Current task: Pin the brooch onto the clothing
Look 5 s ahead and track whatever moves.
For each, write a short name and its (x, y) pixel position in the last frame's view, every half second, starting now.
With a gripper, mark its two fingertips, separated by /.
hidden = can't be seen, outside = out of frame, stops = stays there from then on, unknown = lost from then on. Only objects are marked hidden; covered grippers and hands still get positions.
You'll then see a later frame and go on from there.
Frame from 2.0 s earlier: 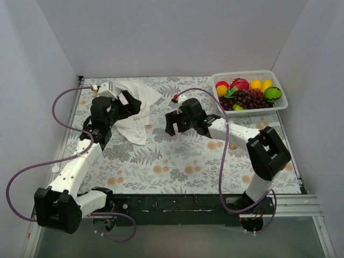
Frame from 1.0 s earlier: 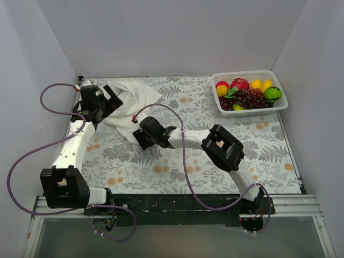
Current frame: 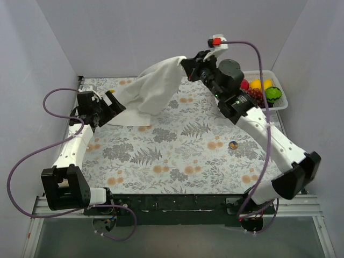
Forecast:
white T-shirt: (150, 94) (175, 102) (173, 100) (170, 98) (176, 108) (176, 118) (177, 120) (175, 119) stops
robot's left gripper: (112, 118)/(125, 107) (145, 120)/(159, 115) (160, 108)/(174, 110) (170, 117)/(186, 119) (159, 130)/(170, 130) (158, 82)/(173, 82) (161, 113)/(178, 113) (183, 149)/(201, 152) (192, 149)/(208, 152) (195, 150)/(211, 155) (199, 145)/(212, 150)
robot's right gripper: (180, 61)/(180, 61) (176, 76)/(176, 76) (173, 52)/(173, 52) (169, 48)/(169, 48) (193, 41)/(193, 41) (191, 77)/(191, 77) (182, 82)/(182, 82) (181, 84)/(181, 84) (183, 84)/(183, 84) (185, 83)/(185, 83) (186, 85)/(186, 85)

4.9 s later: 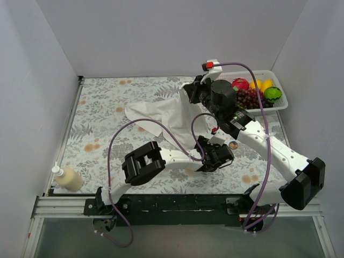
white T-shirt: (175, 117) (176, 117) (181, 112) (177, 101) (182, 113) (166, 120) (161, 91) (161, 77) (164, 108) (162, 85) (163, 61)
robot's left gripper: (198, 146)/(212, 151) (200, 147)/(201, 148) (152, 95)/(153, 95) (135, 50)/(136, 50) (107, 27)/(109, 27) (130, 35)/(131, 34) (108, 22)/(109, 21) (81, 14)/(82, 14) (91, 15)/(92, 14) (121, 30)/(122, 30) outside
robot's right gripper: (186, 85)/(186, 85) (190, 84)/(190, 84) (197, 77)/(197, 77) (220, 60)/(220, 60) (232, 61)/(232, 61) (200, 50)/(200, 50) (199, 19)/(199, 19) (228, 39)/(228, 39) (233, 44)/(233, 44) (200, 35)/(200, 35) (231, 26)/(231, 26)

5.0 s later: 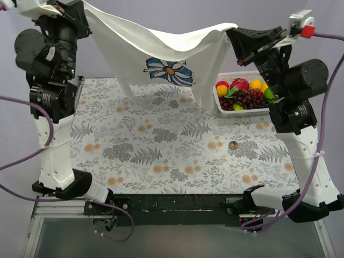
white T-shirt: (163, 60) (158, 87) (159, 103) (161, 88) (156, 72) (153, 108) (156, 84) (161, 60) (167, 84) (166, 102) (166, 113)
robot's left gripper: outside (74, 6)/(76, 6) (92, 11)/(93, 11) (99, 17)/(100, 16) (50, 14)/(51, 13) (62, 14)/(64, 13) (100, 16)/(101, 15) outside (103, 39)/(103, 39) (107, 99)/(108, 99) (116, 131)/(116, 130)
robot's right gripper: (229, 27)/(229, 27) (231, 37)/(231, 37) (218, 37)/(218, 37) (209, 34)/(209, 34) (237, 39)/(237, 39) (228, 51)/(228, 51) (194, 29)/(194, 29) outside (213, 51)/(213, 51) (208, 114)/(208, 114) (210, 144)/(210, 144)

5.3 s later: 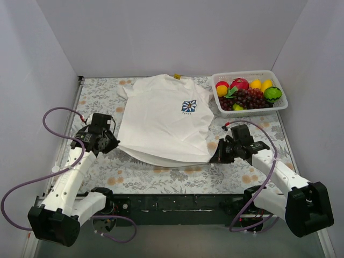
white T-shirt: (166, 120) (166, 128) (166, 133) (166, 135) (166, 139) stops
robot's left gripper: (114, 145)/(115, 145) (110, 161)/(111, 160) (115, 171)/(115, 170) (114, 171)/(115, 170) (100, 166)/(118, 152) (103, 129)/(121, 117) (113, 94)/(129, 83) (101, 117)/(111, 103) (107, 118)/(114, 107) (109, 108)/(111, 106) (103, 96)/(104, 96)
robot's right gripper: (211, 161)/(211, 161) (211, 177)/(211, 177) (214, 182)/(214, 182) (215, 189)/(215, 189) (204, 183)/(218, 180) (189, 147)/(203, 142) (175, 117)/(189, 112) (177, 125)/(191, 122) (178, 134)/(191, 132) (177, 133)/(189, 131) (174, 133)/(186, 131)

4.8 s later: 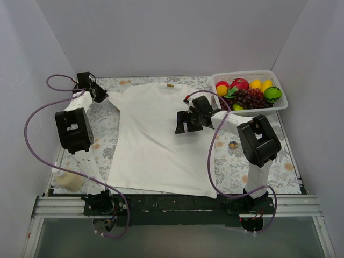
robot's left gripper: (106, 96)/(107, 96) (93, 107)/(104, 95) (117, 109)/(118, 109) (129, 141)/(130, 141) (128, 148)/(129, 147) (124, 159)/(125, 159) (123, 156)/(124, 156) (132, 120)/(151, 116) (151, 116)/(165, 114) (153, 116)/(167, 114) (152, 124)/(166, 122)
robot's right gripper: (176, 133)/(187, 131) (174, 133)/(185, 131) (178, 136)/(188, 133) (183, 140)/(184, 140) (184, 141)/(184, 141) (186, 146)/(186, 146) (188, 145)/(188, 145) (194, 124)/(198, 123) (201, 126)/(214, 124) (211, 126)/(226, 127) (224, 134)/(238, 137)

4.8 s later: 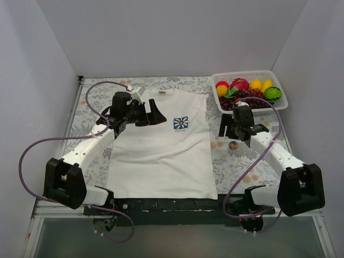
small round brooch: (233, 145) (233, 145) (233, 145) (232, 145) (225, 145) (223, 145) stops
robot's left gripper: (153, 121)/(166, 119) (153, 125)/(167, 123) (154, 126)/(167, 124) (154, 126)/(167, 124) (154, 127)/(167, 124) (163, 127)/(177, 125) (198, 133)/(209, 132) (213, 142)/(223, 141) (215, 143)/(222, 142) (217, 144)/(222, 143) (219, 144)/(220, 144)
robot's right gripper: (220, 133)/(235, 135) (227, 143)/(240, 147) (230, 143)/(239, 145) (229, 142)/(237, 144) (228, 142)/(232, 142) (224, 138)/(231, 139) (223, 133)/(231, 136) (225, 139)/(229, 141) (224, 141)/(228, 143) stops

